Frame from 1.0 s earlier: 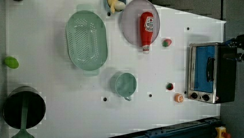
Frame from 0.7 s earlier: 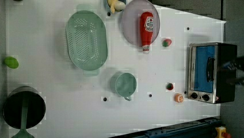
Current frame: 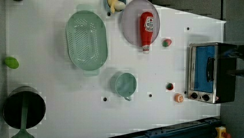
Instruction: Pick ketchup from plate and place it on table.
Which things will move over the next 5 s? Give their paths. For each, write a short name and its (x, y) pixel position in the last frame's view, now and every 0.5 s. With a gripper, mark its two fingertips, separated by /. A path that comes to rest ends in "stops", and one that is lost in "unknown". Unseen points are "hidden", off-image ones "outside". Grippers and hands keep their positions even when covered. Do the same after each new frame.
red plush ketchup bottle: (146, 30) (146, 30) (146, 30) (146, 30) (147, 30) (149, 28) (150, 24) (182, 23) (211, 31) (209, 53) (189, 68)
black robot gripper: (219, 56)/(226, 72) (178, 50)/(191, 60) (158, 42)/(171, 47) (145, 35)/(158, 38) (138, 34)/(153, 36) (138, 32)/(152, 33) (141, 29)/(152, 30) (170, 27)/(182, 28) (197, 34)/(209, 36) (197, 54)/(208, 56) (178, 69)/(189, 71)

